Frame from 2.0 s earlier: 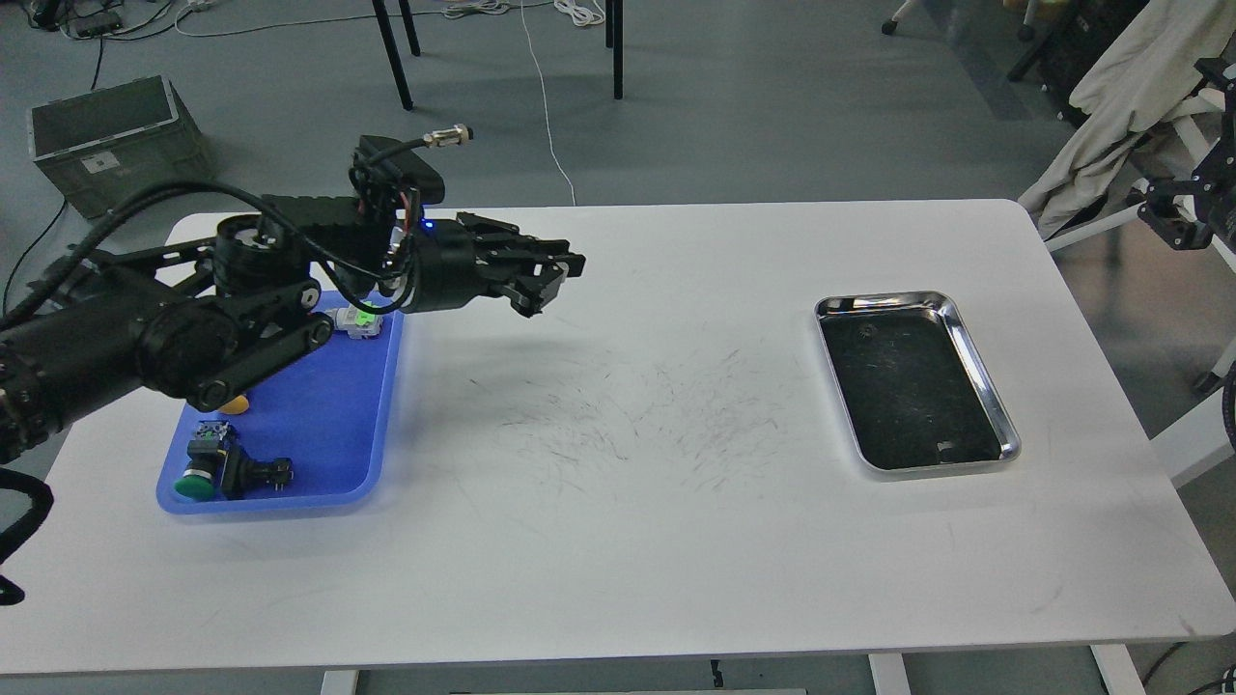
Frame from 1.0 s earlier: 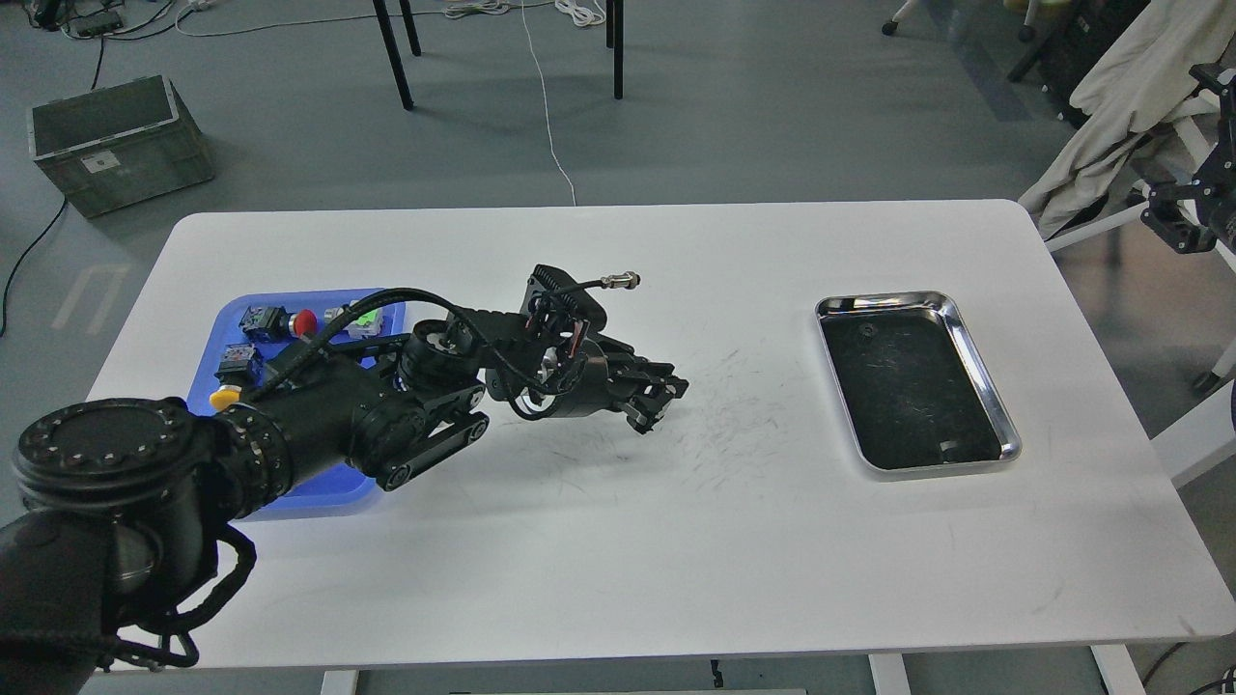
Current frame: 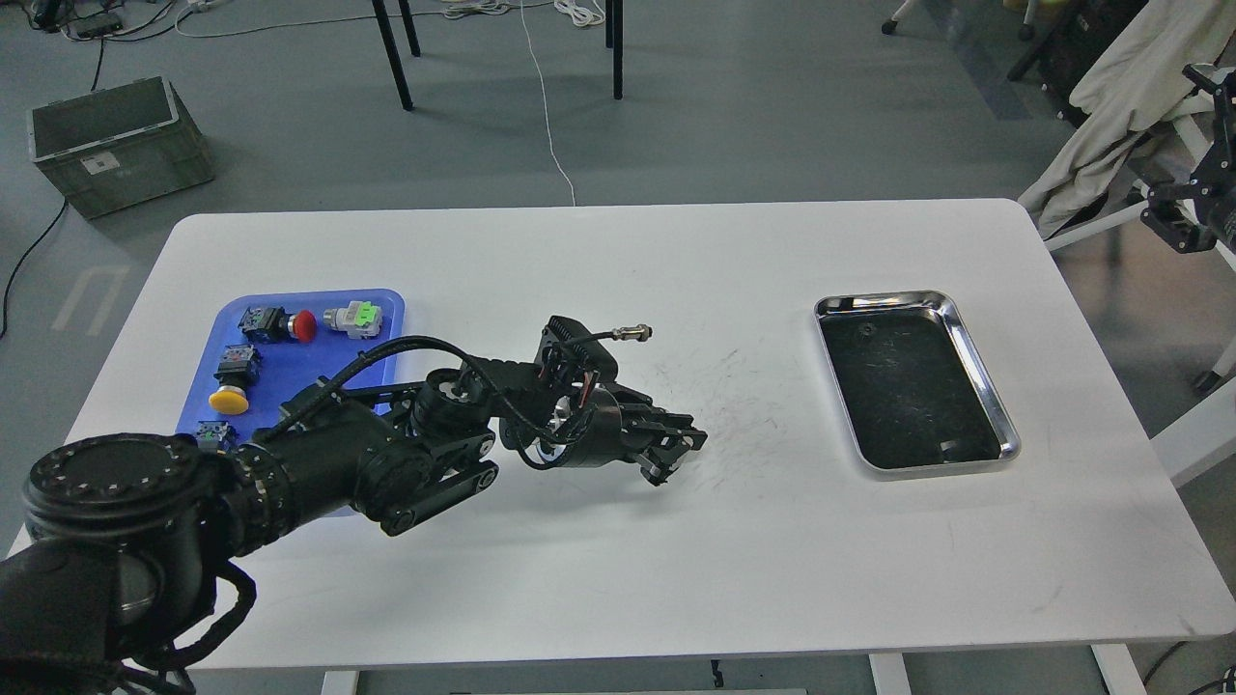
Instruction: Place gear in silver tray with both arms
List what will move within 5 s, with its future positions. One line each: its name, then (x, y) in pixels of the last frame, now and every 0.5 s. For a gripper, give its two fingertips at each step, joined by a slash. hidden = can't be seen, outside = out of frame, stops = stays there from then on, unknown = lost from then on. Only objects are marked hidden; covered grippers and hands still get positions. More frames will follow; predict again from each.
robot's left gripper: (704, 439)/(695, 429) (710, 442)/(691, 423) (736, 374)/(712, 353) (662, 191)/(627, 184) (394, 98)/(353, 119) (226, 143)/(198, 192) (144, 156)/(159, 228) (105, 128)/(156, 206) (106, 98)/(169, 176) (109, 92)/(181, 168) (58, 79)/(140, 154)
robot's right gripper: (1200, 72)/(1146, 158) (1202, 69)/(1148, 155) (1209, 54)/(1153, 142) (1195, 25)/(1152, 116) (1058, 29)/(1062, 103) (863, 147)/(915, 161) (730, 288)/(784, 258) (704, 375)/(744, 321) (695, 418)/(728, 363) (690, 455)/(715, 401) (678, 469)/(699, 417)

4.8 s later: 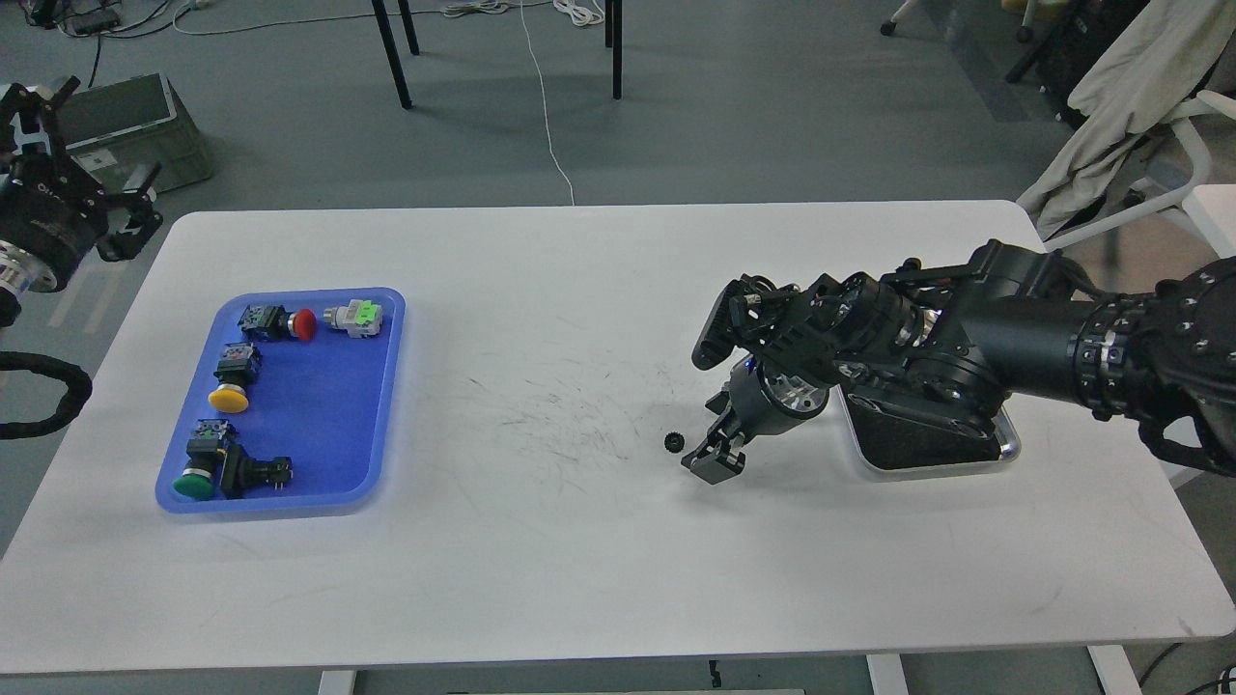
small black gear: (674, 442) (674, 442) hidden hidden hidden hidden hidden hidden hidden hidden (896, 400)
robot's left gripper: (70, 85)/(149, 160) (54, 83)/(136, 159) (52, 87)/(133, 162) (53, 87)/(133, 162) (53, 90)/(133, 165) (51, 92)/(130, 167) (61, 104)/(139, 178) (40, 101)/(120, 176) stops
robot's right gripper: (696, 468)/(719, 416) (670, 465)/(687, 424) (675, 460)/(688, 429) (668, 460)/(675, 443) (675, 436)/(675, 434) (835, 320)/(836, 319) (932, 371)/(933, 370) (907, 401)/(915, 392) (879, 392)/(917, 353) (867, 197)/(923, 195) outside/(1095, 53)

